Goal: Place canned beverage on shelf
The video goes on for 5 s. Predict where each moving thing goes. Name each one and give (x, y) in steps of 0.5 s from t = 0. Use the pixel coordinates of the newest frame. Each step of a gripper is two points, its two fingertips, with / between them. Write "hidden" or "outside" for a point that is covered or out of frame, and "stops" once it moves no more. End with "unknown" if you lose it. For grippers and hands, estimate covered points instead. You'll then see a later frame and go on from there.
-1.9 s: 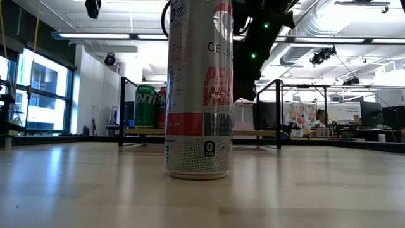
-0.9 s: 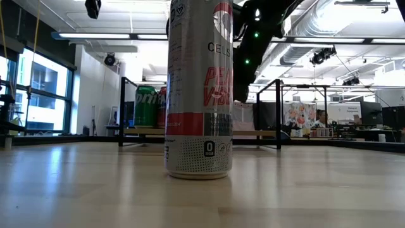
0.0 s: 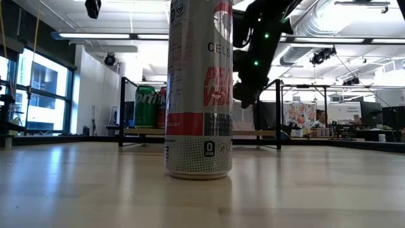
robot's right gripper: (244, 106)/(244, 106) (250, 96)/(250, 96) (242, 92)/(242, 92) (239, 89)/(239, 89) (228, 82)/(228, 82) (226, 90)/(226, 90) (224, 101)/(224, 101) (220, 96)/(220, 96) (219, 93)/(219, 93) (213, 91)/(213, 91) (231, 92)/(231, 92)

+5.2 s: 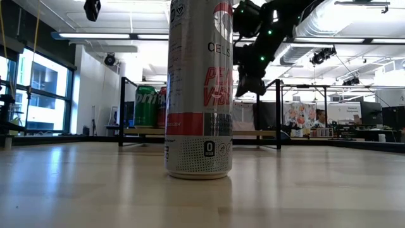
robot's right gripper: (237, 95)/(237, 95) (228, 94)/(228, 94) (221, 104)/(221, 104) (215, 99)/(215, 99) (215, 98)/(215, 98) (230, 82)/(230, 82) (257, 29)/(257, 29) outside outside outside outside/(264, 8)

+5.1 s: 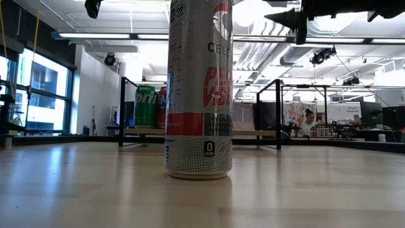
robot's right gripper: (263, 0)/(263, 15) outside/(260, 29) outside/(260, 26) outside outside outside/(182, 9) outside/(190, 47) (226, 1)/(184, 45) (226, 0)/(184, 45) outside/(178, 39) outside/(175, 36)

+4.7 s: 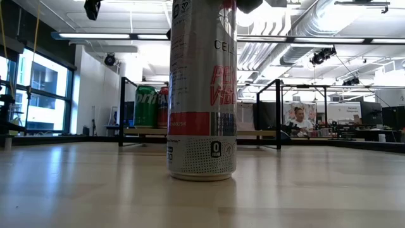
silver Celsius can: (203, 84) (204, 84) (204, 84) (204, 84) (205, 84) (206, 84) (205, 84) (201, 68) (204, 30) (228, 7) (266, 11)
robot's right gripper: outside/(175, 36) outside/(175, 47) outside/(173, 45) outside/(173, 44) (208, 6)/(177, 38) (208, 6)/(177, 38) (208, 6)/(177, 38) (201, 4)/(174, 36) outside/(183, 1) outside outside/(259, 1)

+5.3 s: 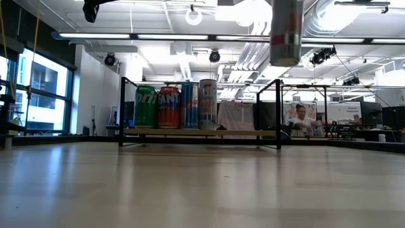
silver Celsius can: (287, 18) (272, 40) (234, 16) (225, 8) (225, 10) (225, 14) (225, 16) (224, 16) (226, 18) stops
robot's left gripper: outside outside outside (141, 0)/outside (159, 2)/outside (189, 23)/(195, 2) (208, 29)/(212, 6) (212, 36)/(217, 16) (213, 39)/(217, 22) (217, 39)/(220, 26) (216, 41)/(219, 29)
robot's right gripper: outside/(272, 9) (274, 13)/(273, 34) outside outside outside outside/(237, 1) outside/(236, 5) outside/(236, 3) stops

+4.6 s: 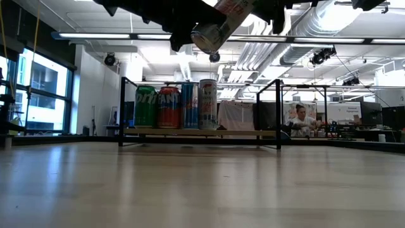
silver Celsius can: (227, 17) (227, 19) (226, 21) (225, 21) (220, 30) (197, 10) (195, 25) (207, 48) (226, 73) (236, 88) (237, 97)
robot's left gripper: (216, 40)/(220, 27) (216, 41)/(219, 29) (215, 42)/(218, 31) (216, 42)/(218, 30) (206, 51)/(208, 41) (190, 32)/(192, 19) (182, 36)/(187, 23) (193, 70)/(202, 62) (218, 88)/(230, 82) (229, 101)/(240, 95) (227, 111)/(239, 107)
robot's right gripper: outside/(235, 3) outside/(235, 4) outside/(235, 7) outside/(235, 5) outside outside outside outside/(255, 1) outside stops

